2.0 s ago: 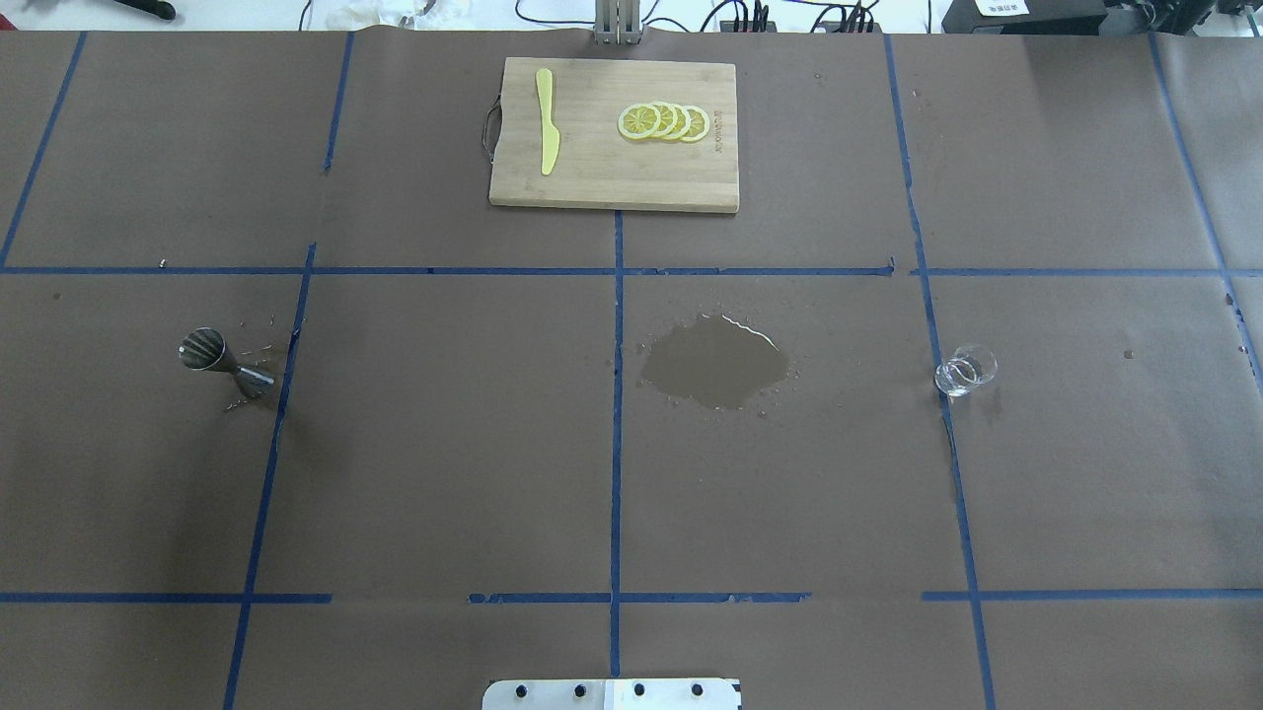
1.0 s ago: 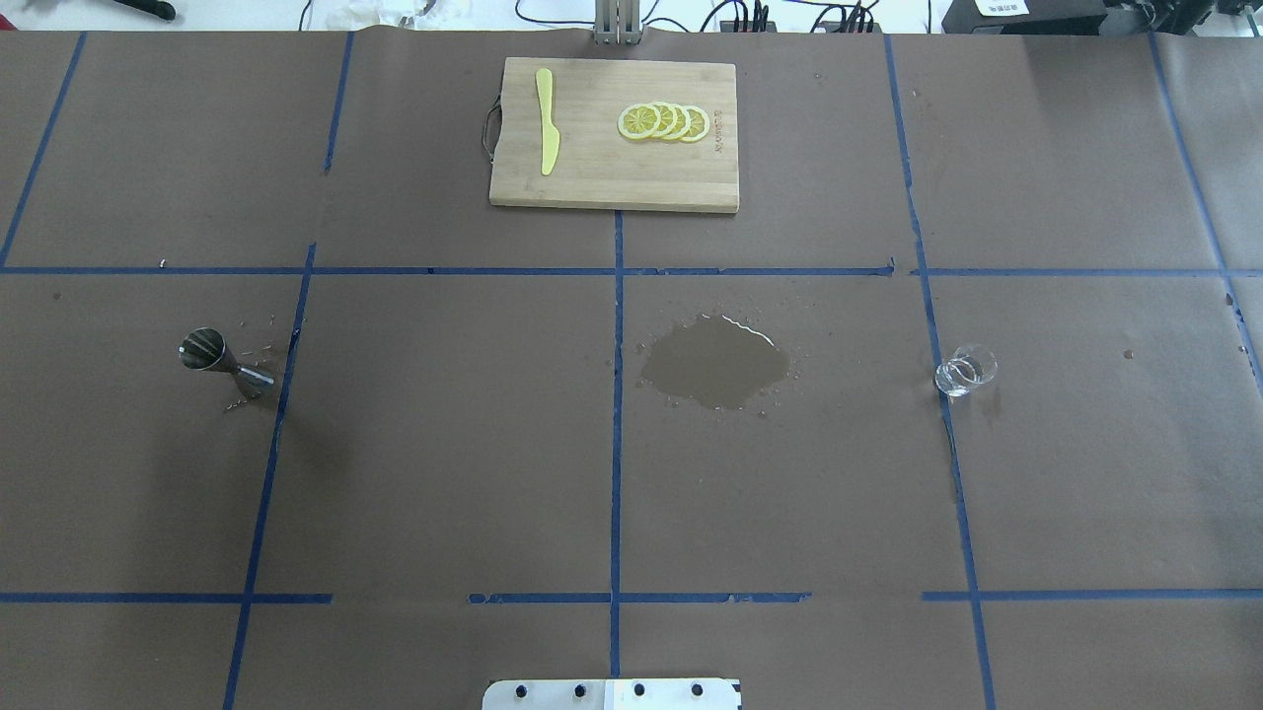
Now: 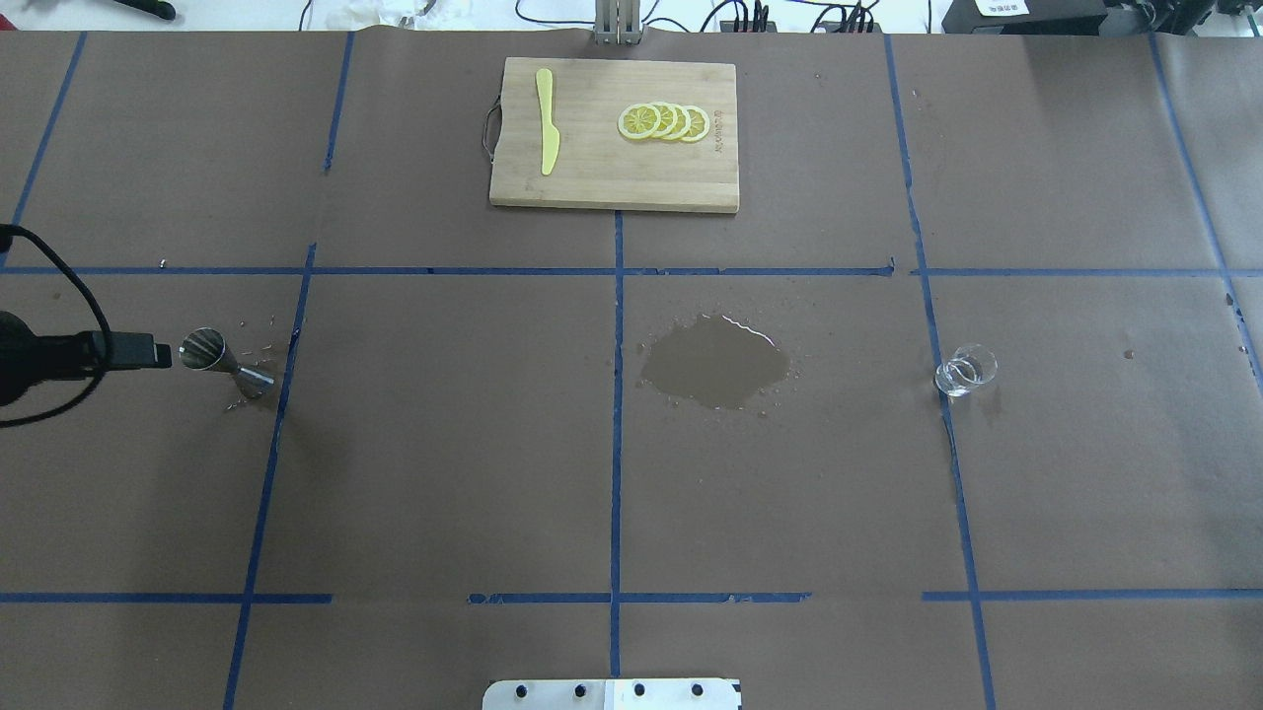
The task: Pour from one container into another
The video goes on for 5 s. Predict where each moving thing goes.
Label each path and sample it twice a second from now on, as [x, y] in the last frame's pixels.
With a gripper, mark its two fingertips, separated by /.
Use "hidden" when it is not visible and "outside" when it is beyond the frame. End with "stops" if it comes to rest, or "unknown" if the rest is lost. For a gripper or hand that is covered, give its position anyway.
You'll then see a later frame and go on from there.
robot's left gripper: [86, 367]/[166, 357] [136, 408]/[217, 394] [154, 406]/[232, 389] [171, 400]/[246, 382] [200, 382]/[265, 369] [220, 360]/[282, 355] [226, 356]/[284, 353] [222, 354]/[279, 352] [219, 355]/[275, 354] [216, 354]/[270, 353] [213, 349]/[266, 348]
robot's right gripper: outside outside outside outside [1256, 282]/outside [1197, 304]/outside [1166, 316]/[1258, 332] [1155, 319]/[1247, 336] stops

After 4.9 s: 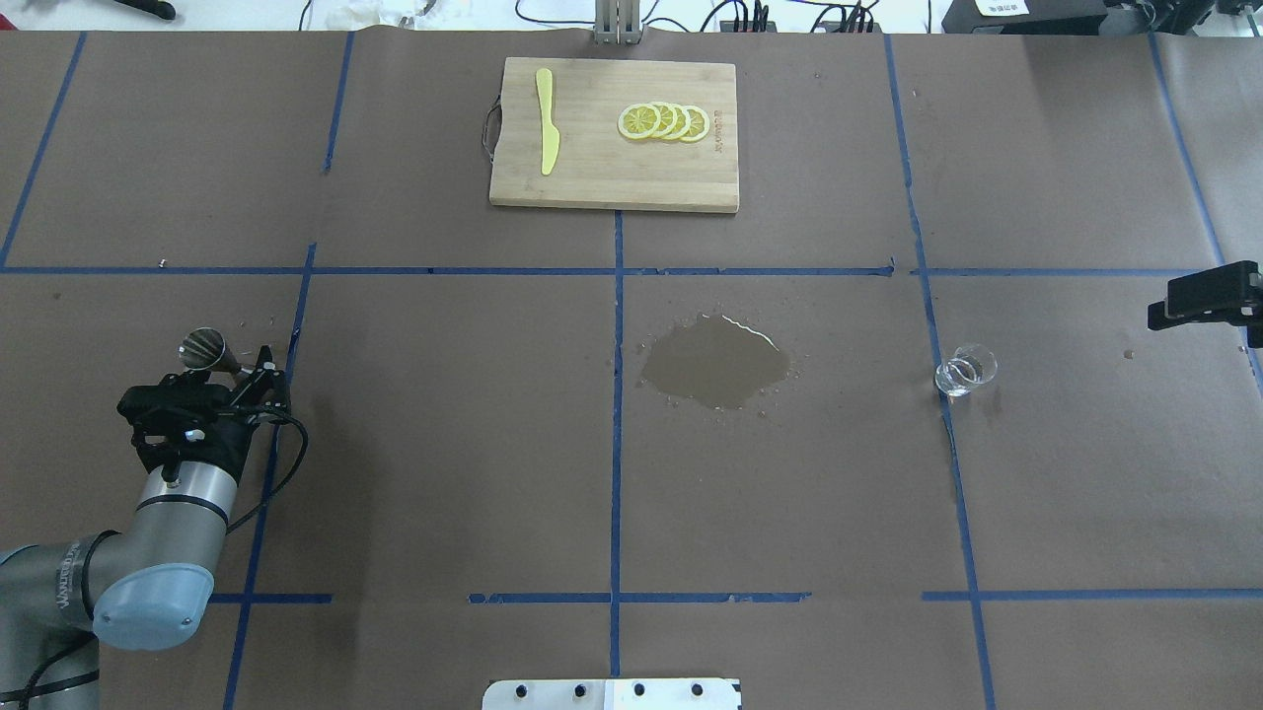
steel jigger: [225, 363] [227, 363] [236, 355] [238, 323] [253, 287] [280, 265] [292, 252] [301, 249] [321, 254] stops
robot's left gripper: [214, 350]/[267, 349] [214, 346]/[263, 345] [231, 344]/[257, 344] [244, 324]/[263, 324] [264, 277]/[283, 276] [295, 263]/[315, 263] [305, 247]/[324, 248] [314, 246]/[333, 247] [337, 254]/[356, 257] stops
robot's right gripper: [1153, 319]/[1246, 335] [1154, 319]/[1248, 335] [1155, 318]/[1247, 335] [1156, 316]/[1250, 332] [1131, 327]/[1229, 334] [1074, 344]/[1170, 345] [1032, 380]/[1125, 374] [1031, 388]/[1117, 381] [1012, 394]/[1095, 390] [986, 380]/[1067, 376] [954, 384]/[1033, 378]

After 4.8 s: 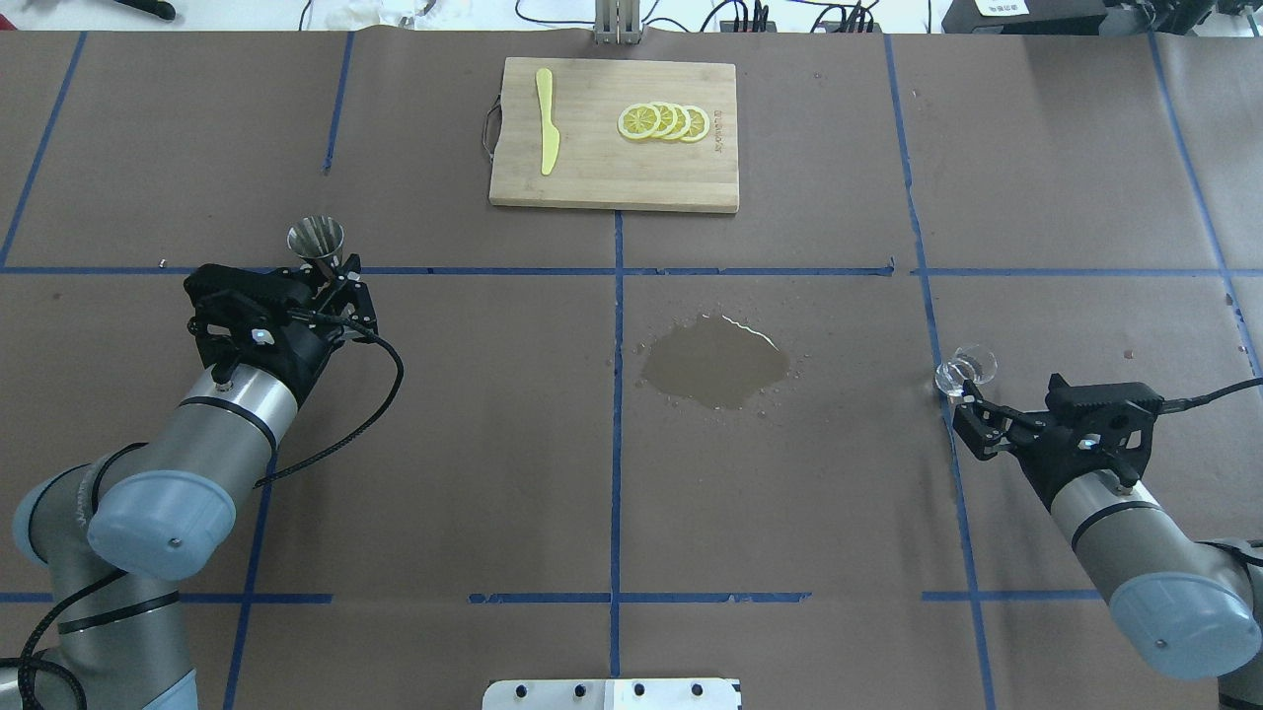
robot's right gripper: [968, 382]/[1048, 377] [946, 388]/[1024, 382] [932, 389]/[1007, 383] [932, 377]/[1007, 370] [930, 365]/[1005, 359] [920, 356]/[994, 351] [919, 355]/[992, 350] [920, 356]/[992, 351] [920, 358]/[989, 353] [926, 352]/[987, 348] [939, 342]/[980, 339]

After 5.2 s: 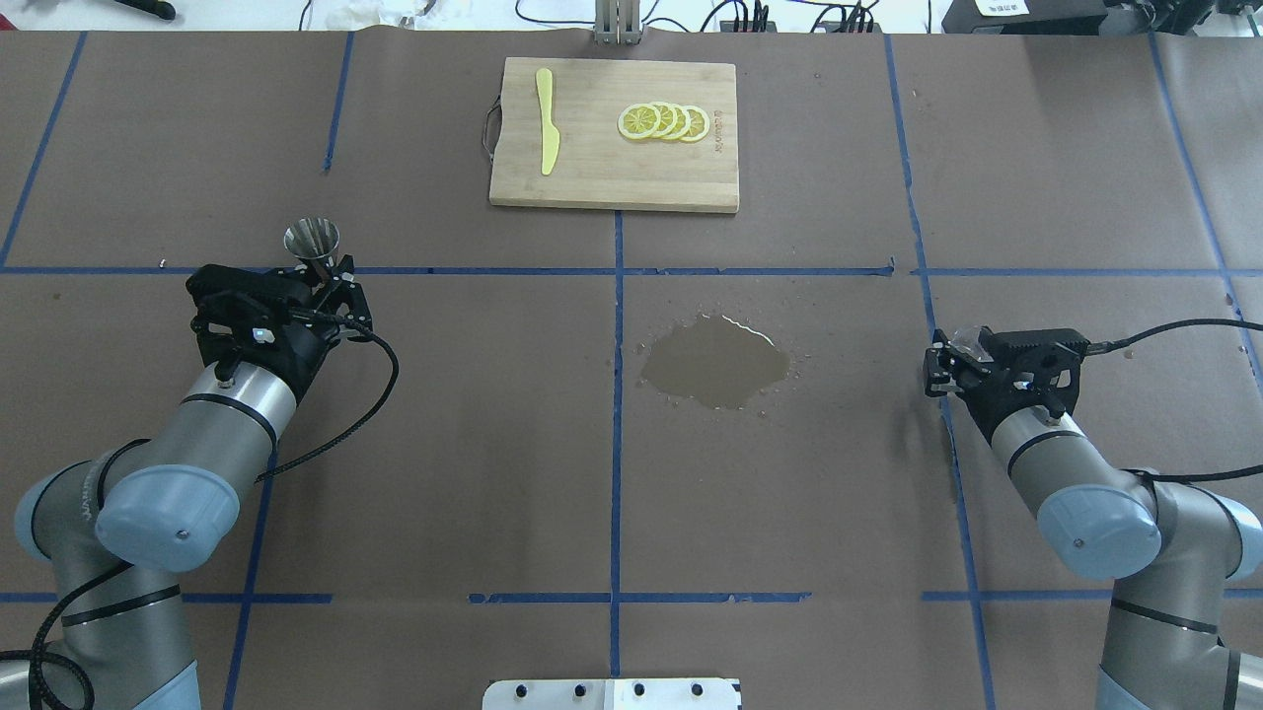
steel jigger: [326, 256] [351, 263] [455, 270] [540, 301] [615, 331] [649, 345] [666, 343] [680, 340] [683, 339] [683, 339] hidden
small clear glass beaker: [965, 351] [958, 310] [911, 283] [829, 273] [761, 266] hidden hidden hidden hidden [736, 257] [723, 263]
robot's left gripper: [331, 255]/[350, 259] [347, 260]/[366, 265] [460, 269]/[479, 274] [571, 306]/[587, 315] [622, 340]/[637, 351] [655, 351]/[669, 362] [670, 350]/[685, 360] [686, 347]/[701, 357] stops
robot's right gripper: [938, 332]/[979, 330] [930, 295]/[973, 289] [876, 281]/[919, 260] [782, 280]/[822, 252] [725, 265]/[763, 231] [715, 260]/[751, 222] [715, 259]/[749, 217] [708, 256]/[739, 213] [710, 250]/[736, 203] [703, 260]/[727, 213] [700, 269]/[718, 220]

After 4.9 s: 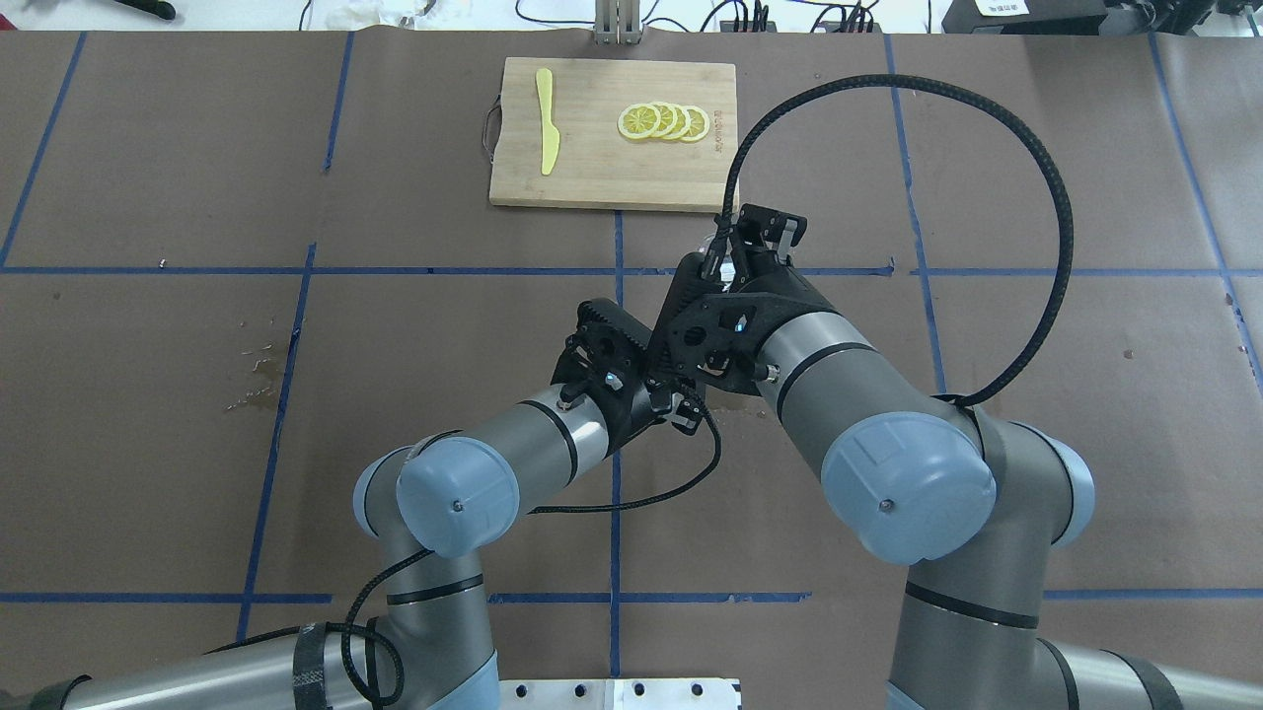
steel jigger: hidden hidden hidden hidden hidden hidden hidden hidden hidden [676, 335] [652, 311]
small clear glass beaker: [724, 262] [720, 268] [719, 264] [716, 258] [710, 248] [708, 244] [708, 243] [707, 241] [710, 232] [739, 195] [790, 167]
robot's left gripper: [692, 344]/[706, 355] [692, 344]/[707, 355] [691, 345]/[706, 356] [691, 345]/[705, 356] [689, 346]/[704, 357] [688, 347]/[703, 358] [688, 348]/[703, 359] [688, 348]/[703, 359] [688, 346]/[702, 357] [686, 337]/[700, 348] [668, 314]/[683, 324]
robot's right gripper: [701, 268]/[720, 219] [705, 266]/[717, 217] [708, 265]/[717, 216] [706, 262]/[713, 213] [697, 253]/[702, 203] [698, 246]/[702, 196] [698, 244]/[702, 195] [692, 244]/[702, 194] [691, 236]/[710, 186] [709, 197]/[743, 150] [761, 166]/[811, 130]

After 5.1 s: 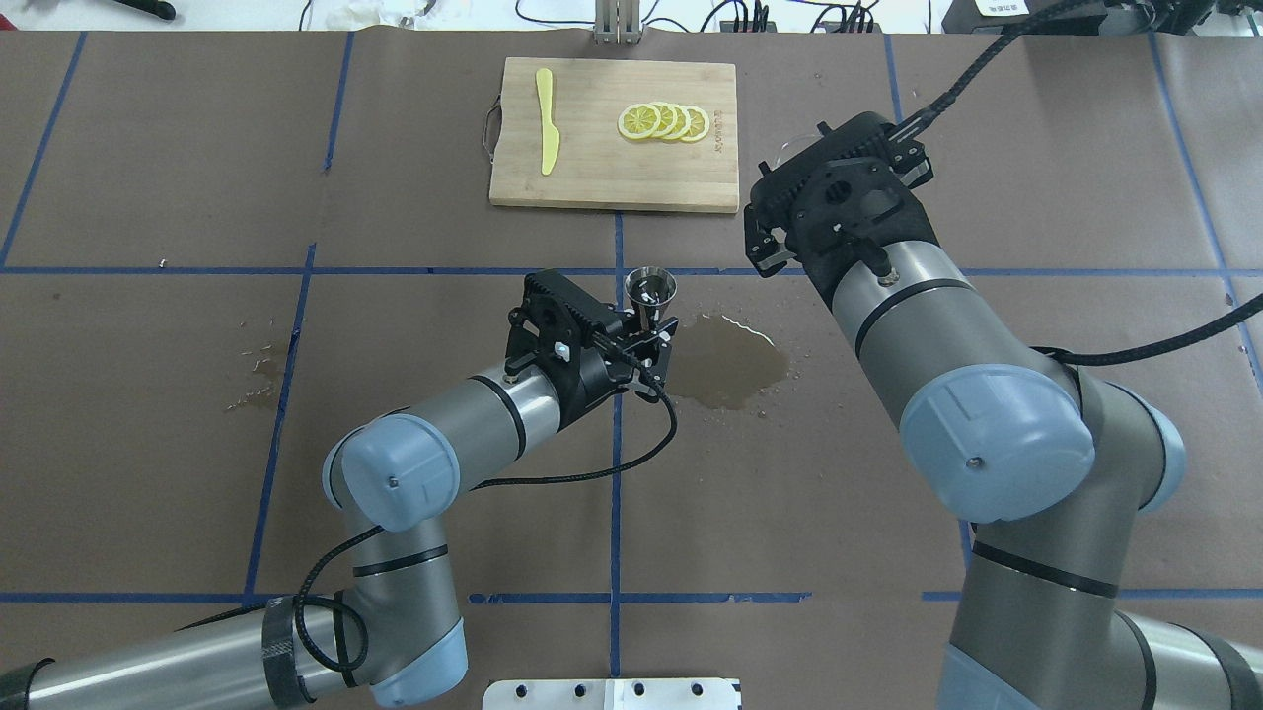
steel jigger: [649, 308] [591, 270] [464, 236] [305, 224] [205, 230] [181, 262] [198, 303] [219, 334] stops
small clear glass beaker: [797, 164] [857, 199] [930, 238] [972, 259] [1001, 268] [1018, 278] [1009, 298] [1002, 306] [1002, 307] [994, 310] [988, 322]
robot's left gripper: [662, 310]/[677, 321] [612, 278]/[627, 286] [476, 235]/[492, 241] [315, 217]/[333, 219] [218, 221]/[236, 221] [193, 249]/[210, 247] [210, 289]/[227, 287] [226, 315]/[245, 314] [228, 323]/[258, 322] [215, 328]/[271, 326] [172, 341]/[248, 340]
robot's right gripper: [769, 167]/[821, 133] [823, 193]/[877, 179] [892, 230]/[942, 231] [940, 247]/[990, 251] [969, 253]/[1016, 260] [987, 264]/[1032, 270] [978, 283]/[1023, 288] [973, 289]/[1018, 293] [972, 291]/[1017, 295] [966, 294]/[1011, 298] [961, 302]/[1006, 305]

